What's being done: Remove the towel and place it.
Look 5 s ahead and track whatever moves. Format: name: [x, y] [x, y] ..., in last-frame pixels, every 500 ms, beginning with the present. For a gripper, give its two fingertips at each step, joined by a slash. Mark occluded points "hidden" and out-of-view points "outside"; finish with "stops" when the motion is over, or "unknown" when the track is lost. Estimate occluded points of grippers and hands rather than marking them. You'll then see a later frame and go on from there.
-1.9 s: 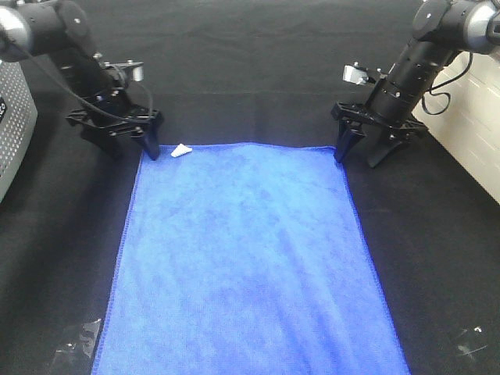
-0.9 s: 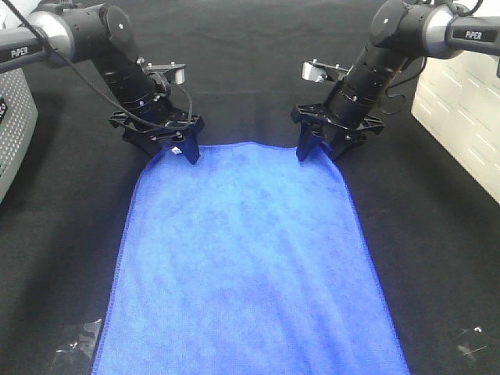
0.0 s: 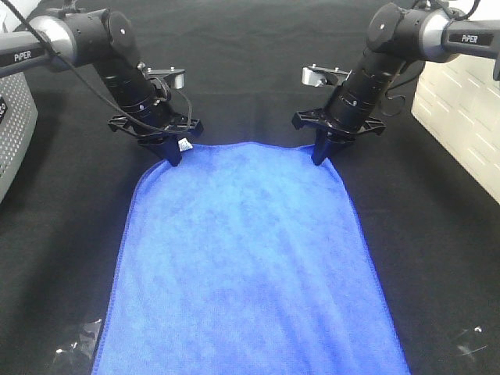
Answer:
blue towel: [247, 270] [248, 264] [249, 247] [250, 233] [251, 232] [252, 237] [252, 240] [252, 246] stops
left gripper: [171, 163]/[176, 166] [172, 148]/[177, 150] [177, 103]/[181, 104] [176, 80]/[181, 80] [179, 80]/[185, 80] [183, 90]/[190, 90] [186, 99]/[194, 98] [188, 102]/[199, 101] [185, 104]/[202, 103] [152, 96]/[188, 106] [123, 86]/[170, 100]
right gripper: [316, 164]/[320, 164] [313, 140]/[317, 140] [314, 101]/[318, 101] [317, 70]/[321, 70] [317, 70]/[322, 70] [317, 84]/[322, 84] [317, 90]/[323, 90] [313, 96]/[321, 98] [306, 89]/[321, 95] [307, 77]/[334, 76] [315, 71]/[348, 70]

